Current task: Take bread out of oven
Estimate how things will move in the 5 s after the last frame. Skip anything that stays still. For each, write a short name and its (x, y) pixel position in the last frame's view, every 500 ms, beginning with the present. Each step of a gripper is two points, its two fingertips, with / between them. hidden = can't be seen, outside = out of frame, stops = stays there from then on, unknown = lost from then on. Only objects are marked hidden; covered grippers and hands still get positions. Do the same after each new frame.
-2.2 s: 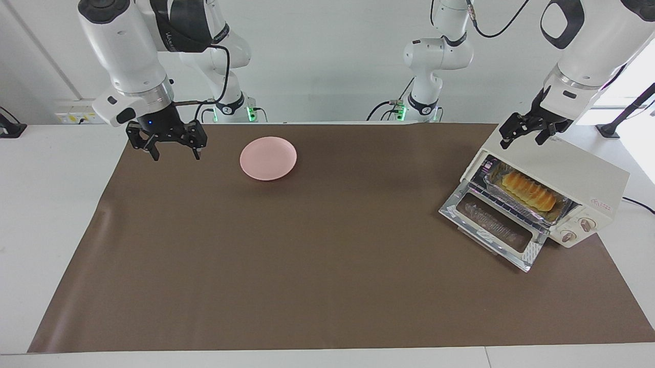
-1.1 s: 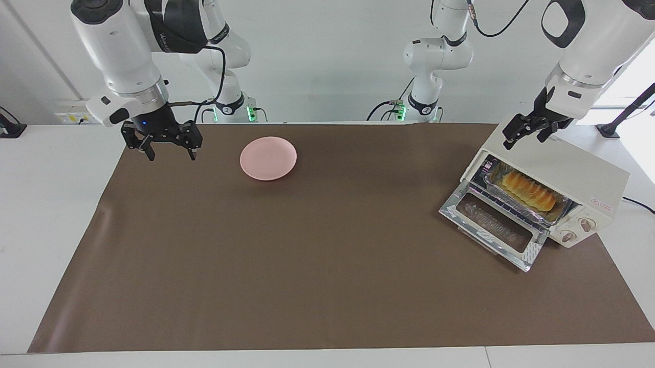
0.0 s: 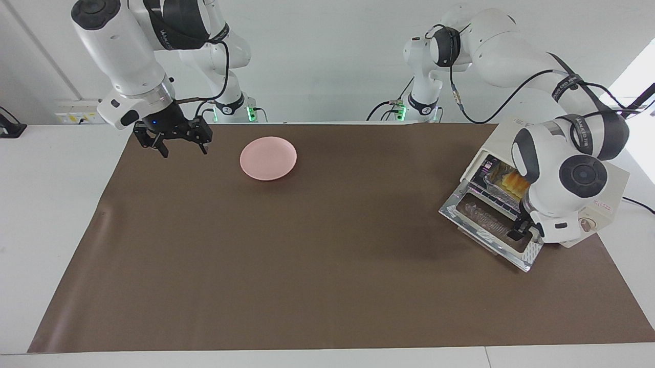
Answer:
golden ridged bread loaf: (529, 191) (529, 191) (529, 191) (529, 191) (529, 191) (529, 191) (527, 194) (517, 210) (461, 228) (391, 221) (365, 215)
aluminium foil tray: (523, 193) (523, 193) (523, 193) (523, 193) (523, 193) (523, 193) (522, 195) (513, 209) (459, 225) (389, 217) (363, 211)
robot's left gripper: (516, 231)/(533, 205) (511, 230)/(526, 204) (506, 229)/(519, 203) (507, 228)/(521, 202) (505, 222)/(519, 196) (501, 218)/(517, 194) (501, 216)/(511, 202) (505, 221)/(505, 220) (408, 230)/(408, 230) (345, 213)/(346, 213) (340, 209)/(340, 209)

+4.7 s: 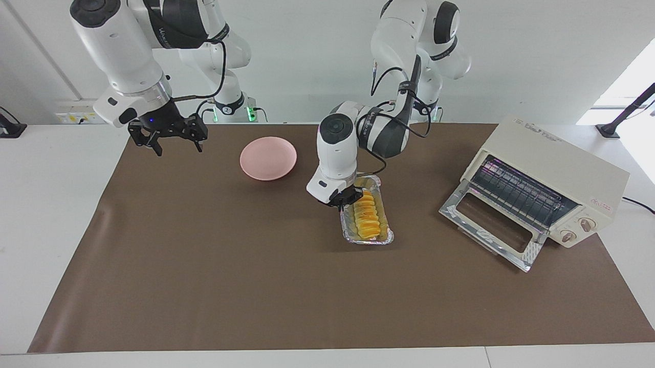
golden ridged bread loaf: (366, 216) (364, 215) (364, 218) (364, 218) (364, 218) (364, 218) (363, 218) (343, 222) (285, 232) (274, 231) (274, 231)
aluminium foil tray: (365, 212) (362, 211) (359, 213) (359, 213) (359, 213) (359, 213) (358, 213) (338, 217) (279, 227) (266, 226) (266, 226)
robot's left gripper: (341, 210)/(342, 210) (339, 211)/(341, 211) (342, 203)/(366, 200) (439, 184)/(468, 175) (502, 153)/(531, 142) (514, 126)/(544, 119) (525, 121)/(554, 115) (533, 122)/(562, 116) (519, 122)/(551, 116) (520, 121)/(551, 116) (512, 126)/(543, 122)
robot's right gripper: (161, 152)/(199, 149) (164, 150)/(201, 146) (168, 152)/(205, 148) (250, 178)/(284, 172) (314, 193)/(344, 192) (323, 207)/(350, 209) (328, 211)/(341, 212) (328, 215)/(329, 215) (255, 226)/(256, 226) (247, 223)/(251, 223) (240, 217)/(267, 214)

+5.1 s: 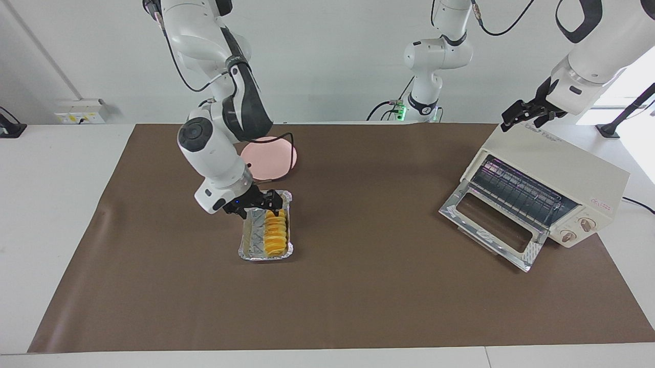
golden ridged bread loaf: (274, 231) (274, 231) (274, 231) (266, 233) (259, 211) (252, 162) (259, 155) (268, 158) stops
robot's right gripper: (245, 216)/(275, 214) (254, 230)/(282, 229) (261, 230)/(282, 229) (262, 232)/(265, 232) (255, 212)/(256, 212) (249, 162)/(251, 161) (262, 150)/(263, 150) (270, 156)/(271, 156) (263, 159)/(274, 159) (236, 149)/(266, 149) (190, 153)/(226, 150)

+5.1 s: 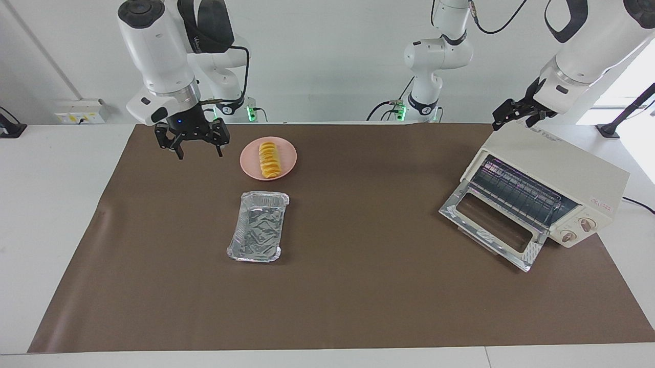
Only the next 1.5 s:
robot's right gripper: (183, 156)/(219, 154) (166, 156)/(203, 156) (150, 153)/(187, 153) (143, 152)/(180, 153)

